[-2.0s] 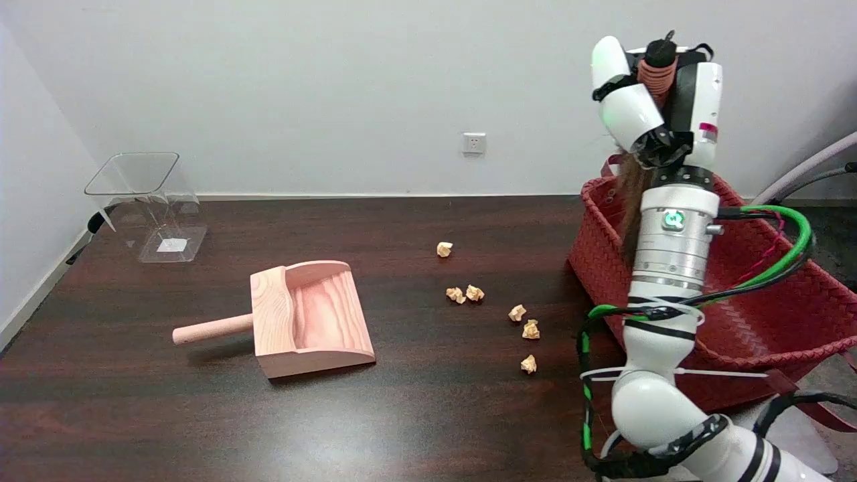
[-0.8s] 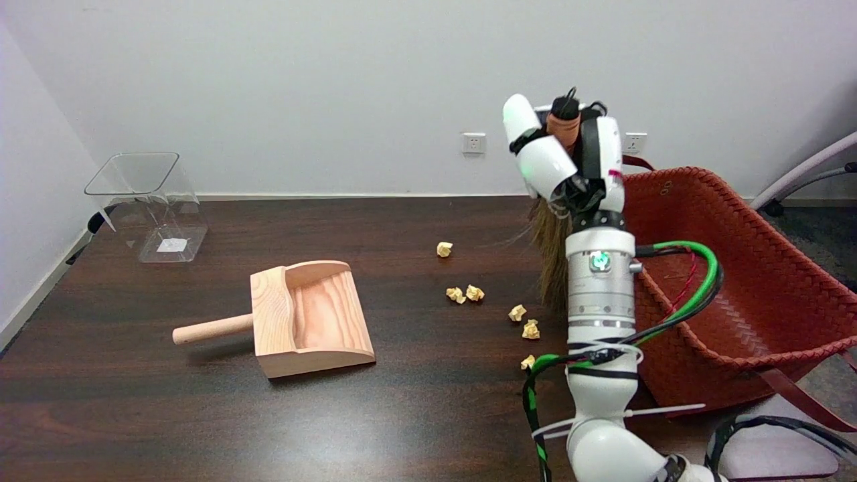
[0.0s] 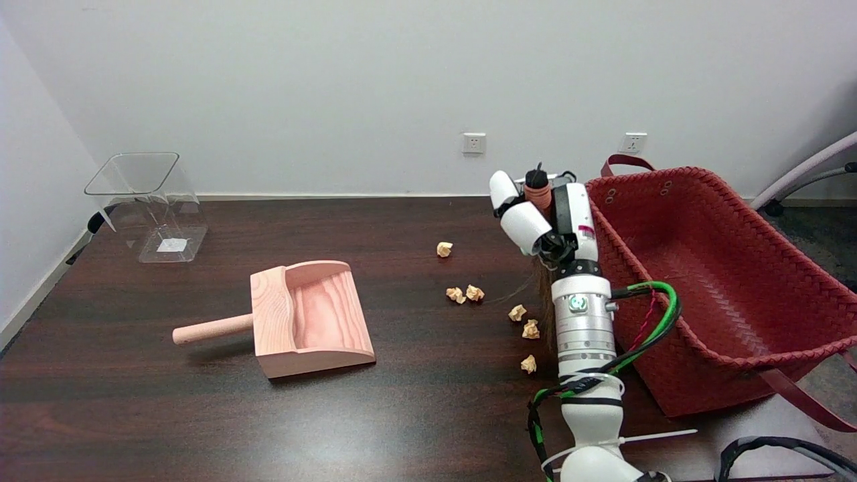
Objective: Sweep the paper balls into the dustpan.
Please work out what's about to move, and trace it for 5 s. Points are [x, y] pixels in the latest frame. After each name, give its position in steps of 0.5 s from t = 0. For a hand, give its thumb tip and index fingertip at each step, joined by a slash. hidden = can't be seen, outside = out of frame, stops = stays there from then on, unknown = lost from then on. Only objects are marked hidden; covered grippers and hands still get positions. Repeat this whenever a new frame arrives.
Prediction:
brown straw hand broom: [550, 266] [558, 278] [538, 286] [519, 286] [495, 274] [467, 262] [463, 239] [475, 211] [488, 195] [486, 197] [462, 214]
crumpled yellow paper ball: [455, 295] [455, 295] [455, 295] [455, 295] [439, 293] [414, 291] stops
crumpled yellow paper ball: [474, 293] [474, 293] [474, 293] [474, 293] [455, 292] [427, 290] stops
crumpled yellow paper ball: [517, 313] [517, 313] [517, 313] hidden [462, 317] [431, 311] [422, 313] stops
crumpled yellow paper ball: [530, 329] [530, 329] hidden hidden [470, 329] [416, 326] [403, 325] stops
crumpled yellow paper ball: [529, 364] [529, 364] hidden hidden [467, 347] [421, 344] [410, 343] stops
white five-fingered robot hand: [499, 175]/[517, 210] [499, 191]/[514, 222] [478, 206]/[492, 237] [469, 196]/[483, 233] [469, 177]/[475, 223] [467, 159]/[460, 210] [459, 136]/[455, 188] [452, 115]/[460, 164] [443, 112]/[462, 152] [422, 132]/[447, 161] [384, 162]/[413, 183]

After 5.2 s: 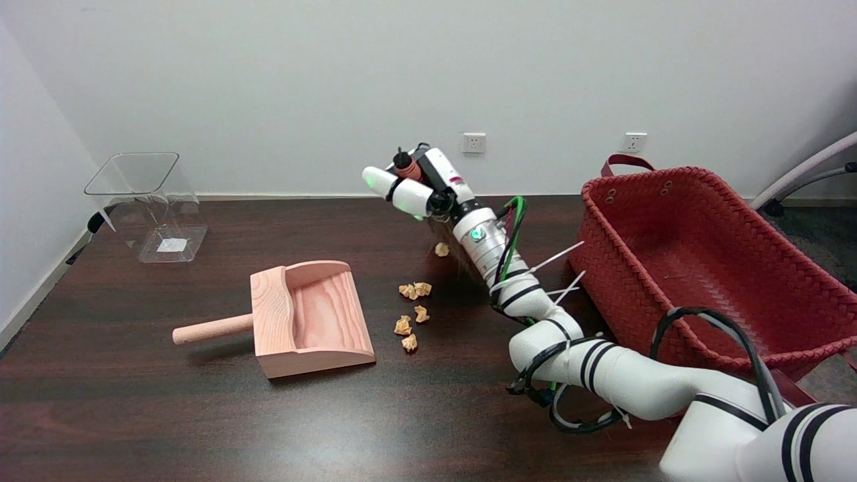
brown straw hand broom: [451, 221] [441, 233] [430, 242] [424, 240] [426, 235] [444, 228] [452, 244] [426, 271] [408, 287] [394, 291] [375, 280]
crumpled yellow paper ball: [442, 249] [425, 259] [404, 274] [394, 280] [390, 281] [392, 281] [392, 281] [392, 281] hidden hidden [358, 278]
crumpled yellow paper ball: [422, 289] [422, 289] [422, 289] [413, 295] [405, 300] [406, 300] [406, 300] [406, 300] hidden hidden hidden
white five-fingered robot hand: [368, 174]/[399, 191] [374, 170]/[399, 197] [382, 162]/[401, 199] [391, 147]/[405, 191] [396, 135]/[409, 184] [393, 135]/[412, 178] [380, 160]/[402, 195] [345, 196]/[368, 226] [312, 215]/[338, 242] [302, 216]/[325, 245] [306, 184]/[328, 226]

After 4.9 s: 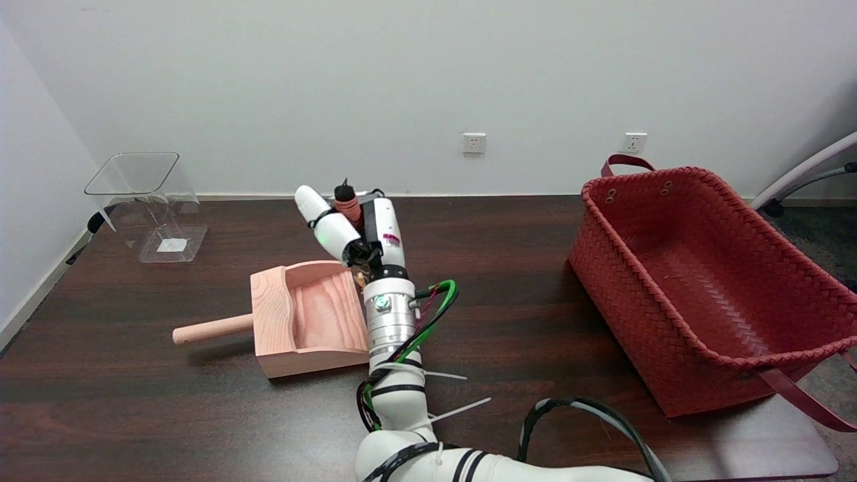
brown straw hand broom: [378, 283] [366, 272] [359, 264] [368, 249] [387, 234] [405, 233] [407, 239] [386, 241] [368, 247] [356, 253] [343, 249]
crumpled yellow paper ball: hidden [340, 295] [321, 297] [321, 297] [321, 297] [321, 297] [321, 297] [321, 297] [321, 297] [321, 297] [314, 303]
crumpled yellow paper ball: hidden [342, 308] [325, 311] stops
white five-fingered robot hand: [303, 190]/[325, 230] [322, 167]/[336, 217] [343, 152]/[346, 207] [352, 138]/[355, 192] [352, 132]/[366, 182] [343, 146]/[366, 186] [324, 167]/[351, 194] [295, 177]/[324, 199] [273, 191]/[304, 210] [266, 200]/[298, 222] [281, 174]/[306, 211]

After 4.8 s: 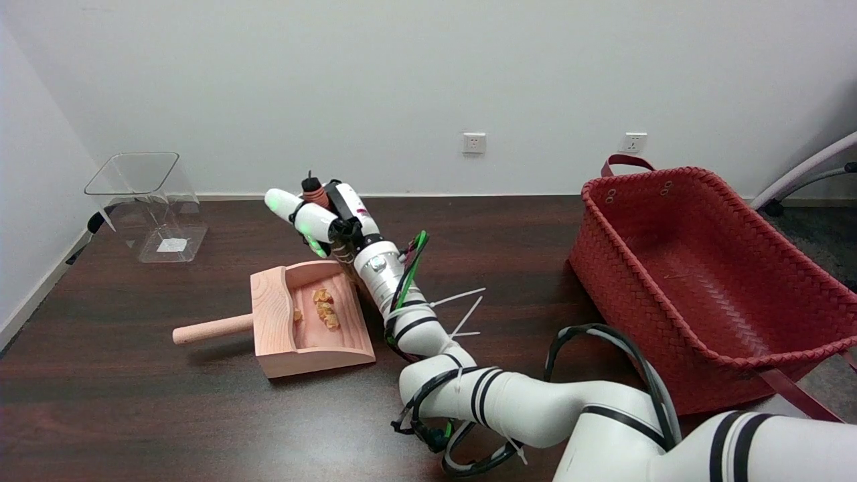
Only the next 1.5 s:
brown straw hand broom: [349, 254] [333, 241] [349, 233] [399, 210]
crumpled yellow paper ball: [321, 297] [303, 311] stops
white five-fingered robot hand: [270, 195]/[301, 225] [296, 141]/[312, 190] [343, 123]/[343, 177] [390, 102]/[391, 155]

